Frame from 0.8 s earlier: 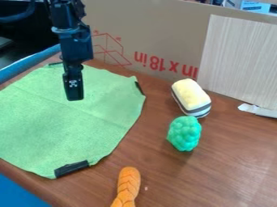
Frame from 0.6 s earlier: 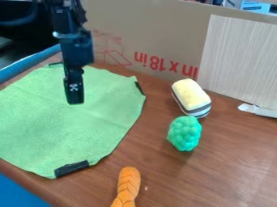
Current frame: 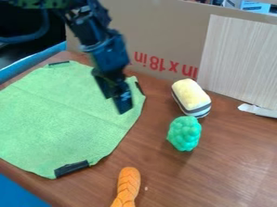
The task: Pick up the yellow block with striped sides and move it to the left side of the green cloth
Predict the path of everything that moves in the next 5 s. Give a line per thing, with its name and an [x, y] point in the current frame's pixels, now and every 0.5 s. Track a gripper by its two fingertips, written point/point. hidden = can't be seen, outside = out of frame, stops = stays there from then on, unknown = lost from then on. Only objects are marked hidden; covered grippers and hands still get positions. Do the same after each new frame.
yellow block with striped sides: [191, 98] [191, 98] [191, 98] [191, 98] [192, 99] [194, 100] [193, 96] [163, 87] [126, 80] [86, 75] [53, 85]
black robot gripper: [108, 97]/[125, 111] [132, 90]/[161, 86] [159, 82]/[192, 72] [175, 81]/[209, 70] [177, 88]/[207, 79] [181, 99]/[207, 91] [181, 100]/[204, 93] [149, 91]/[171, 83] [111, 85]/[133, 77] [71, 79]/[93, 73] [37, 87]/[59, 85]

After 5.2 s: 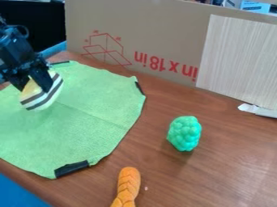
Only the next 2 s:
yellow block with striped sides: [42, 90] [25, 92] [1, 86] [0, 98] [0, 101]
black robot gripper: [25, 91]/[48, 91] [11, 92]/[31, 94] [0, 87]/[6, 88] outside outside

